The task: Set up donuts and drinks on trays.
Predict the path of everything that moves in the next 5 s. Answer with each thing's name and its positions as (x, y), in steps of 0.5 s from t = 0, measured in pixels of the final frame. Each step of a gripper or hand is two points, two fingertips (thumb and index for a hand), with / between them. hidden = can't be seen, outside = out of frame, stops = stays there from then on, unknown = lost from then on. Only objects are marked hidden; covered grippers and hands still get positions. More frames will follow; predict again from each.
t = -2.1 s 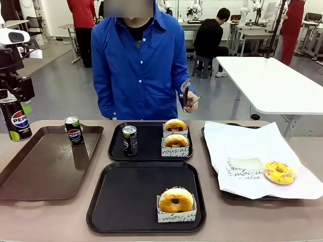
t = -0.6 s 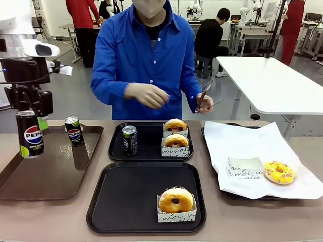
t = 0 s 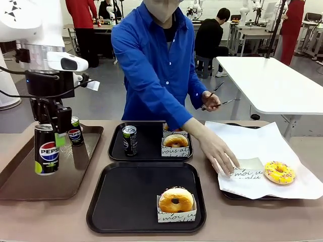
black Pepsi can: (47, 150) (71, 163) (101, 170) (47, 148) (34, 142) (38, 143) (42, 144) (63, 148) (76, 153) (89, 158) (81, 154)
white paper box with lettering: (245, 168) (242, 162) (172, 114) (134, 102) (136, 101) (142, 104) (150, 104) (151, 108) (163, 139) (174, 169) (177, 177)
yellow sprinkled donut: (279, 172) (279, 172) (279, 172) (279, 172) (280, 173) (249, 152) (189, 93) (153, 94) (164, 128) (175, 161) (177, 171)
metal tongs: (218, 98) (220, 100) (242, 121) (263, 144) (265, 150) (247, 136) (199, 93) (181, 84) (198, 81) (215, 78) (214, 80)
hand on the left: (232, 161)/(239, 167) (228, 156)/(233, 161) (161, 107)/(161, 116) (131, 94)/(125, 103) (132, 94)/(127, 102) (136, 96)/(133, 105) (139, 96)/(140, 105) (140, 99)/(141, 109) (151, 127)/(152, 138) (162, 154)/(163, 166) (150, 138)/(150, 148)
hand on the right: (210, 96)/(209, 105) (214, 96)/(211, 107) (239, 109)/(236, 120) (262, 134)/(260, 140) (263, 138)/(261, 147) (245, 127)/(241, 132) (205, 90)/(203, 97) (187, 82)/(184, 91) (198, 82)/(195, 90) (208, 82)/(207, 89) (206, 84)/(206, 91)
robot's left gripper: (61, 146)/(50, 140) (84, 160)/(74, 152) (114, 168)/(103, 160) (69, 146)/(60, 139) (46, 137)/(37, 132) (51, 138)/(42, 132) (52, 138)/(43, 132) (77, 145)/(68, 137) (85, 148)/(77, 140) (103, 155)/(94, 147) (73, 140)/(65, 132)

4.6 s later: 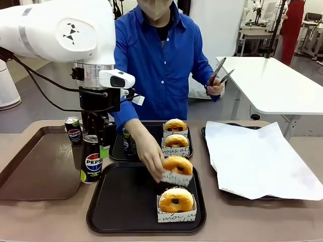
black Pepsi can: (91, 159) (78, 152) (66, 145) (86, 154) (114, 168) (116, 174) (118, 178) stops
yellow sprinkled donut: (177, 168) (177, 172) (177, 176) stops
metal tongs: (218, 77) (213, 81) (208, 84) (200, 86) (190, 86) (194, 88) (198, 89) (200, 90) stops
hand on the left: (165, 159)/(165, 172) (146, 132)/(146, 141) (128, 105)/(127, 111) outside outside outside outside outside outside outside outside
hand on the right: (210, 82)/(209, 89) (205, 85)/(206, 92) (200, 88)/(202, 94) (192, 89)/(194, 94) (182, 89)/(186, 94) (186, 89)/(191, 95) (190, 89)/(195, 97) (192, 90)/(197, 97) stops
robot's left gripper: (104, 156)/(95, 149) (62, 135)/(55, 127) (67, 138)/(60, 130) (104, 155)/(97, 146) (124, 166)/(115, 157) (129, 176)/(121, 166) (128, 178)/(121, 167) (127, 176)/(120, 166) (128, 175)/(118, 160) (126, 163)/(113, 146) (109, 155)/(94, 139)

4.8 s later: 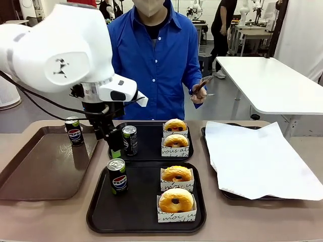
robot's left gripper: (116, 156)/(102, 140) (105, 156)/(88, 140) (106, 155)/(89, 140) (74, 119)/(51, 114) (28, 115)/outside (25, 117)/outside (21, 114)/outside outside outside outside outside

